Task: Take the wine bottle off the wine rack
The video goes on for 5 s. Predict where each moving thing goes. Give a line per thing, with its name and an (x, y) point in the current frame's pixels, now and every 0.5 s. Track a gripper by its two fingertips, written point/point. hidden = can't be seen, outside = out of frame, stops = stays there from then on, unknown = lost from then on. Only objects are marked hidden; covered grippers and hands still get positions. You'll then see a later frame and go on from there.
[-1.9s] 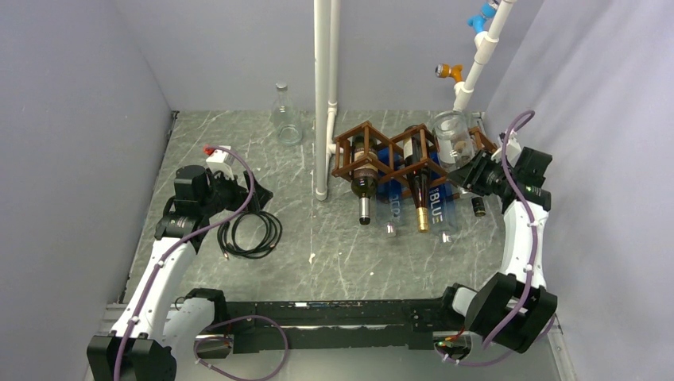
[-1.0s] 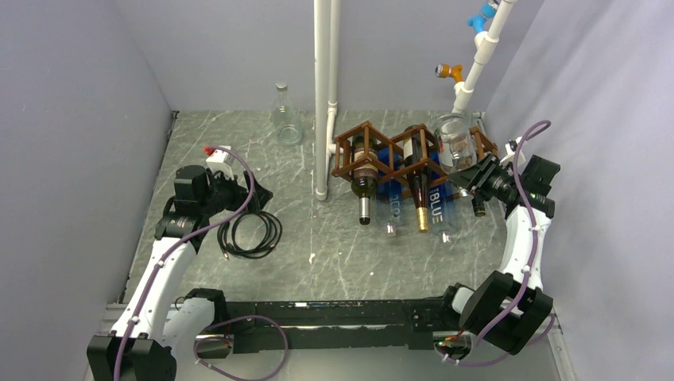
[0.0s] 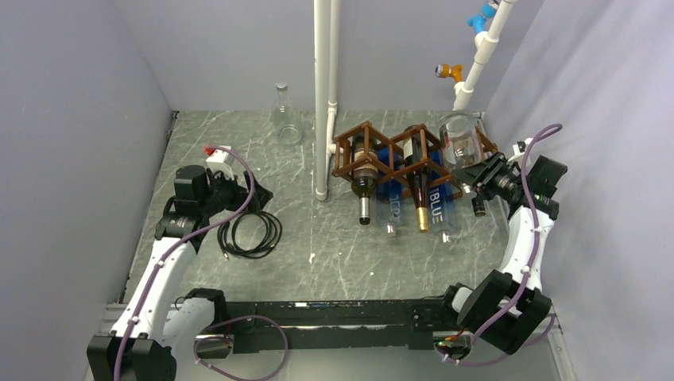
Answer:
clear glass bottle: (461, 147) (460, 142) (454, 137) (439, 139) (408, 153) (376, 166) (350, 193) (338, 223) (335, 241) (336, 253) (339, 257)
robot's left gripper: (246, 190)/(271, 194) (247, 190)/(272, 194) (247, 190)/(272, 194) (249, 191)/(273, 195) (257, 186)/(278, 193) (264, 188)/(283, 196) (262, 194)/(282, 200) (260, 198)/(280, 200) (262, 202)/(281, 202) (266, 206)/(283, 205) (274, 214)/(290, 211)
robot's right gripper: (454, 171)/(457, 176) (454, 167)/(458, 172) (452, 163)/(455, 168) (439, 161)/(442, 164) (416, 171)/(420, 172) (394, 191)/(397, 190) (373, 221)/(376, 216) (371, 238)/(374, 229) (374, 248)/(374, 237) (376, 250)/(374, 239) (380, 248)/(377, 236)

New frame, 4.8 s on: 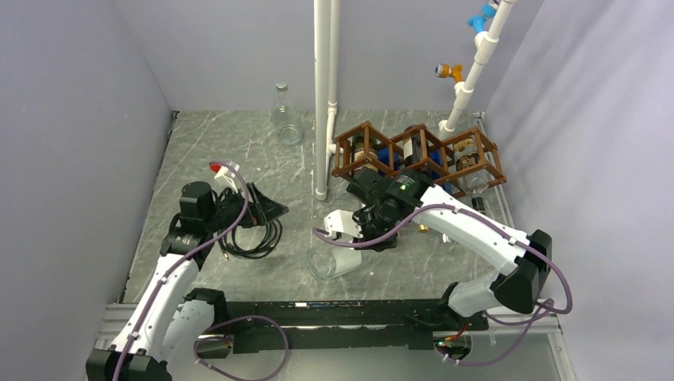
clear glass bottle: (337, 258) (342, 256) (347, 262) (351, 264) (352, 262) (354, 260) (349, 263) (345, 264) stops
robot's left gripper: (270, 210)/(287, 208) (281, 218)/(297, 217) (299, 230)/(314, 245) (306, 229)/(320, 253) (303, 235)/(322, 251) (306, 241)/(325, 253) (307, 243)/(326, 253) (307, 244)/(325, 254) (311, 241)/(323, 267) (325, 247)/(335, 280) (331, 249)/(342, 281)
robot's right gripper: (378, 250)/(375, 238) (384, 245)/(381, 234) (387, 249)/(382, 238) (389, 250)/(385, 239) (391, 246)/(387, 235) (390, 246)/(385, 235) (387, 247)/(381, 237) (384, 247)/(378, 237) stops

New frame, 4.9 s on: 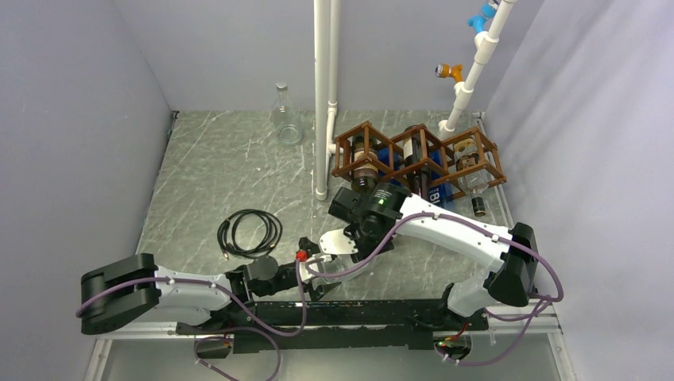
robot's left gripper: (331, 250)/(341, 281) (331, 249)/(342, 279) (331, 248)/(342, 278) (330, 248)/(342, 277) (330, 248)/(342, 277) (329, 249)/(340, 277) (327, 250)/(338, 277) (321, 255)/(332, 280) (319, 254)/(331, 281) (319, 243)/(334, 273) (320, 232)/(336, 264)
robot's right gripper: (381, 249)/(376, 238) (380, 249)/(376, 238) (379, 249)/(374, 238) (373, 249)/(367, 235) (373, 249)/(367, 235) (371, 250)/(365, 234) (366, 249)/(359, 231) (358, 253)/(350, 230) (356, 245)/(350, 223) (382, 227)/(380, 204) (396, 227)/(399, 198)

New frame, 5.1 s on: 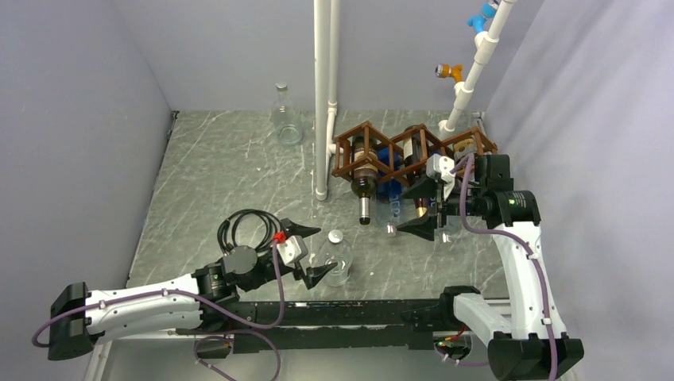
clear glass bottle: (335, 259) (335, 259) (335, 259) (335, 259) (332, 257) (320, 247) (297, 221) (279, 188) (265, 161) (259, 148) (257, 137)
robot's left gripper: (321, 230)/(337, 262) (328, 227)/(344, 259) (335, 227)/(349, 255) (339, 226)/(351, 248) (343, 232)/(349, 243) (324, 221)/(332, 231) (293, 192)/(302, 199) (273, 156)/(283, 162) (253, 126)/(263, 129) (243, 110)/(253, 112) (241, 95)/(251, 97)

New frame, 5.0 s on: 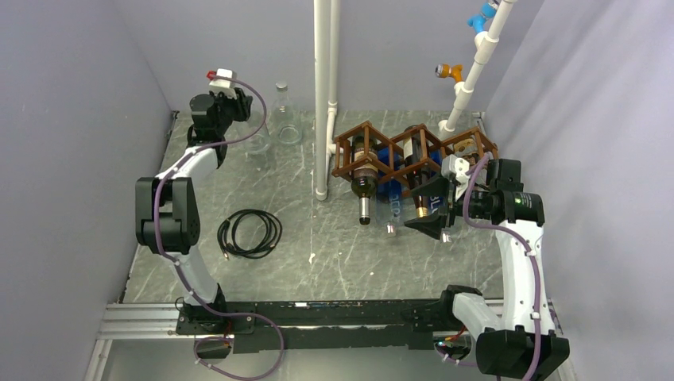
robot's left gripper: (241, 94)/(251, 96) (244, 88)/(253, 89) (246, 92)/(255, 93) (238, 83)/(258, 87) (218, 87)/(247, 88) (214, 120)/(240, 113) (229, 158)/(252, 152) (239, 182)/(262, 179) (248, 187)/(268, 185) (252, 188)/(270, 186) (259, 187)/(274, 186)
robot's right gripper: (405, 222)/(411, 192) (406, 221)/(411, 192) (407, 219)/(413, 190) (408, 218)/(414, 189) (410, 217)/(419, 188) (414, 213)/(425, 185) (421, 204)/(434, 179) (430, 194)/(447, 174) (444, 186)/(466, 174) (451, 184)/(475, 176) (449, 186)/(474, 180)

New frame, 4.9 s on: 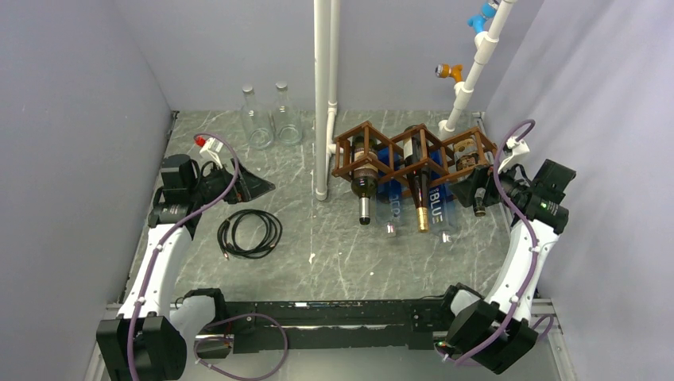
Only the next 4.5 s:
dark wine bottle with silver neck: (364, 174) (364, 174) (364, 174) (364, 174) (364, 174) (364, 174) (364, 174) (364, 174) (363, 179) (360, 187)
robot's left gripper: (258, 187)/(273, 186) (293, 196)/(307, 198) (323, 200)/(342, 192) (335, 203)/(359, 194) (348, 207)/(374, 200) (354, 206)/(380, 200) (359, 204)/(380, 199) (364, 204)/(374, 202) (359, 210)/(368, 209) (349, 221)/(358, 222)
robot's right gripper: (450, 186)/(474, 180) (442, 188)/(464, 181) (439, 188)/(461, 179) stops

